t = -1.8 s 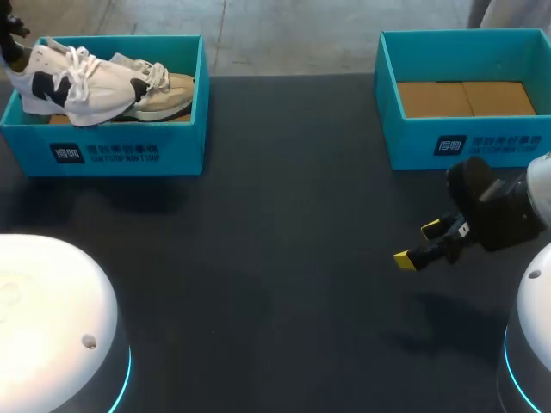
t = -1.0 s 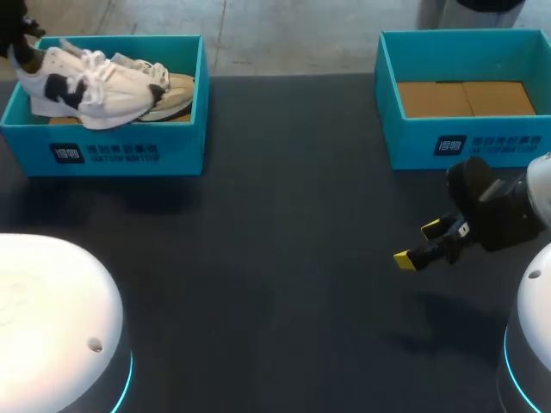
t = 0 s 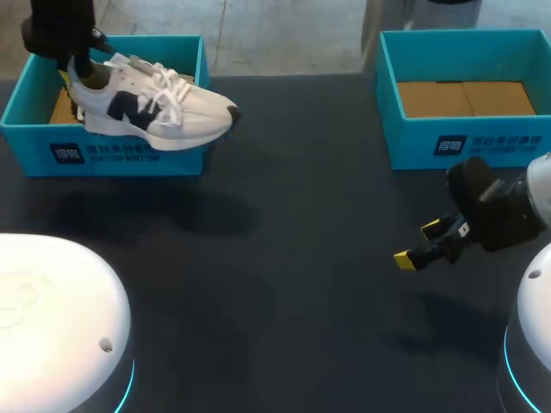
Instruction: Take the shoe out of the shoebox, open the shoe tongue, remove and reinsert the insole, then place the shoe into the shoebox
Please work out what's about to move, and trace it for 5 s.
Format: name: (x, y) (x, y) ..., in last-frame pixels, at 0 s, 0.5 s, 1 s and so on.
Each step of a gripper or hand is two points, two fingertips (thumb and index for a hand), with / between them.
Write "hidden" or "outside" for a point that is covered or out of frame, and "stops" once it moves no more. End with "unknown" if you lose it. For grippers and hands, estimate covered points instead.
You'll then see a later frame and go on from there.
white sneaker with black logo: (152, 106) (194, 126) (229, 146) (251, 163) (267, 192) (278, 225) (287, 248) (291, 258) stops
robot's left gripper: (79, 86)/(74, 84) (109, 97)/(104, 95) (153, 112)/(147, 110) (168, 130)/(162, 128) (184, 167)/(179, 165) (195, 196)/(190, 194) (211, 215)/(206, 213) (221, 224)/(216, 221) (242, 227)/(208, 212) (231, 213)/(186, 204) (219, 212)/(172, 206)

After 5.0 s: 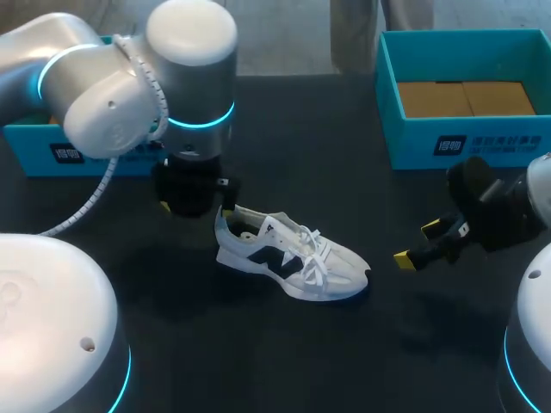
robot's left gripper: (219, 212)/(172, 206) (221, 213)/(174, 208) (226, 212)/(177, 216) (189, 206)/(144, 226) (162, 204)/(125, 236) (146, 209)/(118, 247) (142, 209)/(114, 248) (140, 202)/(120, 243) (131, 215)/(122, 254) (133, 226)/(127, 264) (135, 227)/(130, 265)

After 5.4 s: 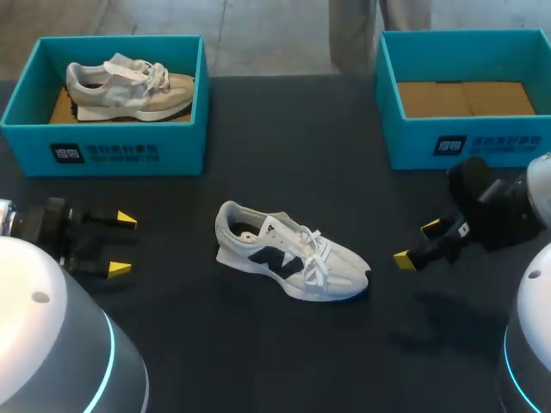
robot's left gripper: (135, 227)/(130, 265) (135, 227)/(130, 265) (149, 222)/(141, 260) (172, 210)/(161, 248) (201, 205)/(189, 242) (219, 206)/(206, 241) (230, 206)/(215, 241) (238, 213)/(221, 247) (245, 220)/(227, 252) (245, 226)/(229, 252) (237, 222)/(224, 249)

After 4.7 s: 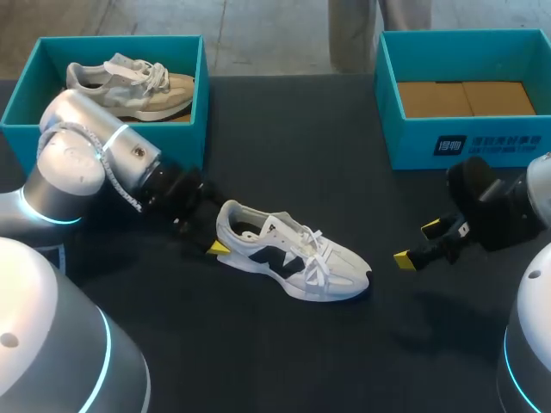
white sneaker with black logo: (291, 256) (285, 254) (278, 252) stops
hand on the left: outside outside outside outside outside outside outside outside (402, 44)/(384, 56) (401, 64)/(383, 69) (400, 75)/(380, 80)
robot's left gripper: (245, 225)/(229, 251) (232, 222)/(221, 250) (224, 228)/(215, 257) (219, 235)/(214, 265) (222, 242)/(218, 273) stops
robot's right gripper: (399, 261)/(424, 236) (399, 261)/(424, 236) (399, 261)/(424, 236) (399, 261)/(424, 236) (399, 261)/(424, 236) (399, 261)/(424, 236) (399, 261)/(424, 236) (394, 256)/(422, 234) (351, 236)/(392, 222) (312, 223)/(358, 212) (271, 215)/(319, 207)

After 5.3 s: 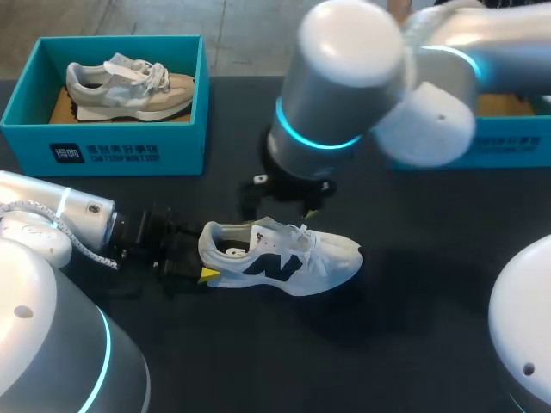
hand on the left: (400, 81)/(381, 84) (400, 84)/(381, 89) (400, 84)/(381, 91) (400, 85)/(381, 93) (401, 86)/(382, 92) (401, 88)/(382, 92) (244, 19)/(236, 26) (182, 25)/(176, 32) (150, 22)/(155, 34) (143, 30)/(137, 43) (139, 36)/(128, 52)
hand on the right: outside outside outside outside outside outside (381, 91)/(400, 89) (381, 86)/(399, 86) outside outside (373, 55)/(392, 55)
robot's right gripper: (251, 222)/(300, 214) (247, 233)/(294, 228) (249, 231)/(295, 225) (246, 239)/(291, 231) (252, 248)/(296, 237) (261, 247)/(304, 234) (274, 237)/(301, 230) (293, 232)/(300, 230) (316, 229)/(317, 229) (336, 236)/(337, 236) (344, 247)/(347, 248)

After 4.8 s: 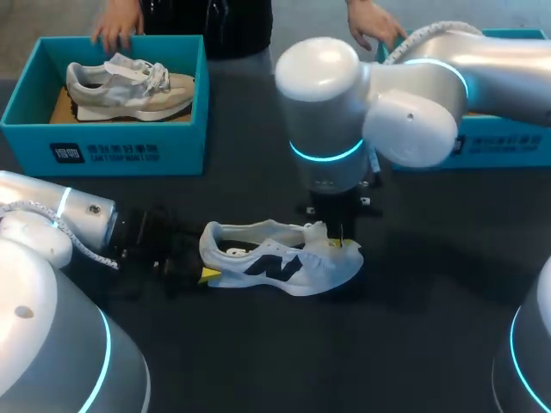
hand on the left: (139, 35)/(126, 49) (137, 37)/(131, 55) (137, 39)/(133, 59) (136, 40)/(134, 59) (137, 40)/(134, 59) (138, 39)/(134, 58) (135, 35)/(129, 53) (114, 19)/(107, 33) (102, 10)/(105, 20) (164, 23)/(171, 34) (231, 55)/(223, 69)
hand on the right: (370, 49)/(391, 49) (377, 64)/(393, 63) (377, 64)/(393, 65) (376, 64)/(393, 65) outside outside outside (223, 42)/(232, 53) (226, 44)/(237, 56) (244, 45)/(255, 56) (291, 57)/(301, 65)
robot's right gripper: (343, 243)/(344, 244) (338, 249)/(357, 251) (322, 239)/(369, 244) (305, 227)/(354, 227) (272, 219)/(318, 200) (244, 229)/(276, 194) (247, 227)/(250, 219) (252, 228)/(252, 228) (253, 227)/(253, 227) (254, 230)/(254, 230) (249, 238)/(249, 238)

